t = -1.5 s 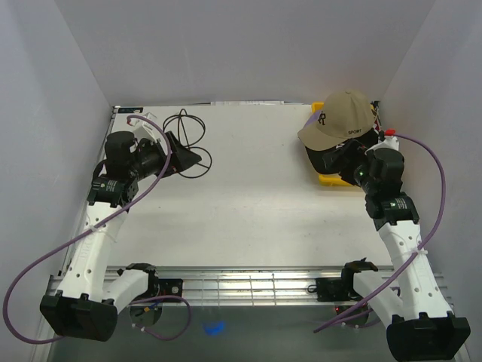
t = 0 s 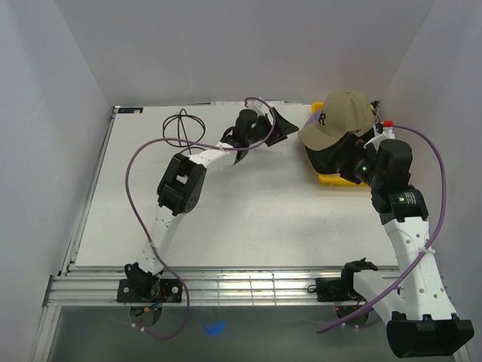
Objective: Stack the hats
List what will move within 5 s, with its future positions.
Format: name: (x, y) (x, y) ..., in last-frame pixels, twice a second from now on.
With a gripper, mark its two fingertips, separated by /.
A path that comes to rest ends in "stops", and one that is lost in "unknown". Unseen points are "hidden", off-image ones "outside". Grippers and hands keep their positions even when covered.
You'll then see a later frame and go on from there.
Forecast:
tan baseball cap: (339, 121) (339, 121) (339, 121) (339, 121) (339, 121) (340, 121) (342, 121) (345, 118) (348, 103) (350, 87) (339, 80)
robot's left gripper: (287, 137)/(298, 129) (295, 142)/(304, 134) (299, 142)/(307, 133) (301, 141)/(308, 133) (304, 141)/(308, 135) (307, 135)/(308, 133) (309, 132)/(310, 130) (313, 125)/(314, 124) (317, 109)/(317, 108) (315, 94)/(315, 94) (304, 93)/(304, 92)
robot's right gripper: (317, 153)/(336, 164) (316, 152)/(335, 162) (316, 152)/(335, 162) (315, 153)/(335, 164) (315, 154)/(334, 165) (315, 156)/(334, 167) (316, 156)/(335, 167) (321, 145)/(341, 156) (324, 141)/(343, 151) (325, 137)/(343, 148) (326, 135)/(344, 145)

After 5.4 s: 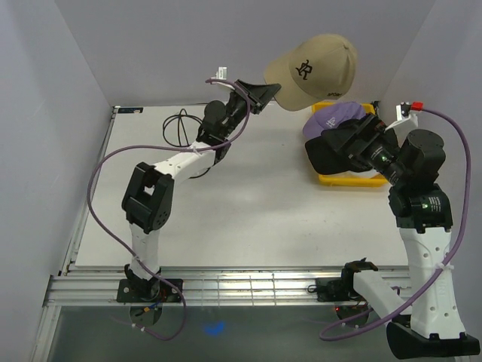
tan baseball cap: (313, 71) (238, 52) (176, 71) (176, 95) (177, 119) (182, 134) (185, 139) stops
robot's left gripper: (279, 85)/(279, 84) (201, 79)/(201, 78) (159, 106)/(159, 105) (160, 128)/(159, 127) (164, 143)/(164, 142) (168, 157)/(168, 156) (172, 165)/(172, 163) (172, 175)/(168, 164) (175, 189)/(172, 176) (180, 165)/(183, 153) (260, 128)/(269, 122)
robot's right gripper: (323, 130)/(340, 141) (280, 130)/(297, 139) (252, 125)/(270, 133) (248, 127)/(266, 134) (248, 135)/(266, 142) (247, 138)/(265, 145) (244, 146)/(262, 152) (242, 153)/(260, 158) (243, 156)/(261, 161) (250, 152)/(270, 157) (328, 129)/(348, 142)

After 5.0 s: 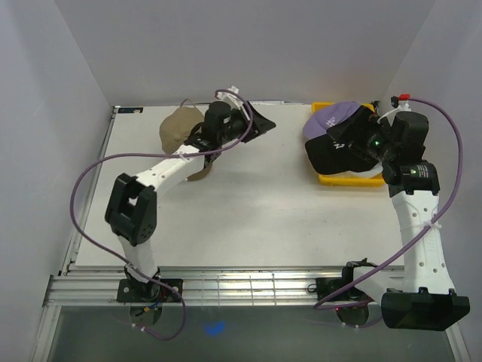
black baseball cap: (344, 148) (344, 148) (344, 148) (346, 147) (349, 146) (352, 143) (355, 131) (347, 104) (275, 79) (190, 81) (167, 105)
robot's left gripper: (265, 130)/(274, 124) (294, 154)/(303, 149) (308, 162)/(315, 157) (314, 157)/(318, 153) (321, 151)/(321, 151) (325, 147)/(325, 147) (328, 136)/(328, 136) (322, 115)/(322, 115) (254, 99)/(254, 99) (179, 115)/(179, 115) (165, 132)/(165, 132)
robot's right gripper: (329, 130)/(349, 142) (328, 135)/(348, 147) (325, 137)/(344, 149) (323, 140)/(342, 152) (323, 141)/(342, 153) (338, 112)/(359, 124) (347, 103)/(371, 116) (352, 95)/(376, 108) (337, 93)/(357, 107) (281, 113)/(300, 123) (256, 125)/(275, 132)

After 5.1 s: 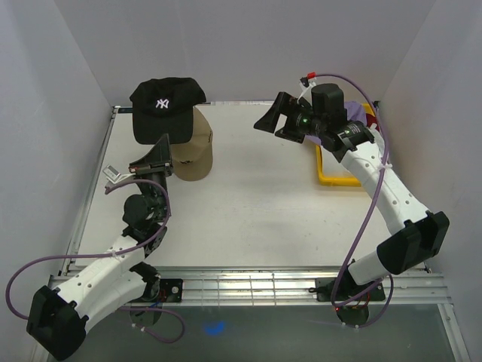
black baseball cap: (166, 109) (166, 109) (174, 107) (178, 108) (178, 118) (180, 131) (182, 138) (184, 140) (186, 140) stops
robot's left gripper: (165, 133)/(165, 133) (165, 131)/(165, 131) (171, 128)/(171, 128) (172, 125)/(172, 125) (173, 144)/(173, 144) (174, 160)/(174, 160) (177, 167)/(177, 167) (179, 170)/(179, 170) (182, 173)/(182, 173) (185, 172)/(185, 172) (188, 173)/(188, 172)
robot's right gripper: (255, 125)/(275, 133) (254, 130)/(274, 137) (254, 132)/(274, 139) (255, 134)/(274, 141) (255, 137)/(274, 144) (254, 139)/(273, 145) (253, 143)/(272, 149) (253, 145)/(273, 152) stops

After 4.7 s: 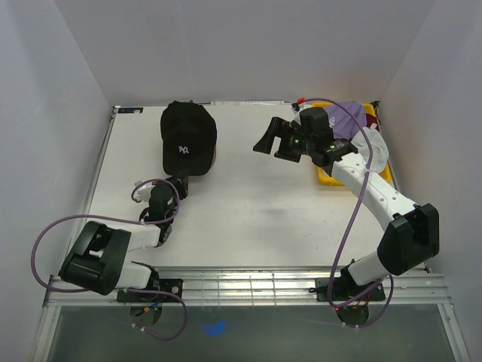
robot's left gripper: (187, 171)/(187, 171) (191, 187)/(190, 181) (194, 198)/(193, 187) (193, 208)/(195, 197) (226, 168)/(234, 158) (290, 140)/(300, 135) (318, 152)/(327, 149) (321, 157)/(330, 154) (326, 160)/(334, 158) (333, 159)/(333, 159) (331, 160)/(331, 160)
robot's right gripper: (254, 148)/(274, 154) (254, 149)/(274, 154) (254, 149)/(274, 154) (257, 148)/(277, 153) (284, 132)/(304, 139) (310, 117)/(330, 124) (306, 122)/(326, 129) (306, 123)/(326, 130) (305, 126)/(325, 133) stops

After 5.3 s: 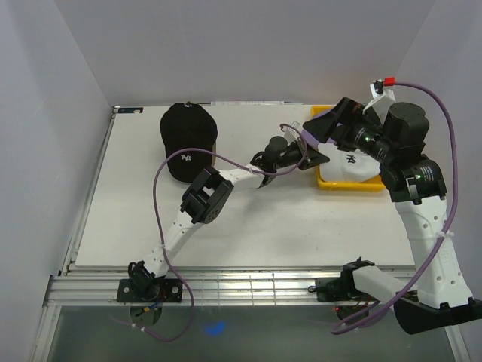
white baseball cap: (355, 157) (352, 151) (346, 136) (294, 88) (217, 75) (177, 84) (173, 96) (176, 98) (179, 103) (179, 115) (181, 125)
robot's left gripper: (328, 159)/(328, 159) (324, 150)/(324, 150) (319, 133)/(319, 133) (278, 104)/(278, 104) (190, 89)/(190, 89) (165, 113)/(165, 113) (163, 120)/(163, 120) (167, 120)/(167, 119) (167, 126)/(167, 126) (167, 139)/(166, 139) (169, 153)/(169, 153)
robot's right gripper: (305, 123)/(325, 130) (306, 117)/(326, 123) (313, 103)/(333, 110) (313, 85)/(331, 94) (284, 95)/(299, 107) (256, 107)/(273, 117) (252, 110)/(269, 119) (252, 110)/(269, 119) (252, 116)/(269, 125) (252, 120)/(269, 128) (252, 123)/(269, 131)

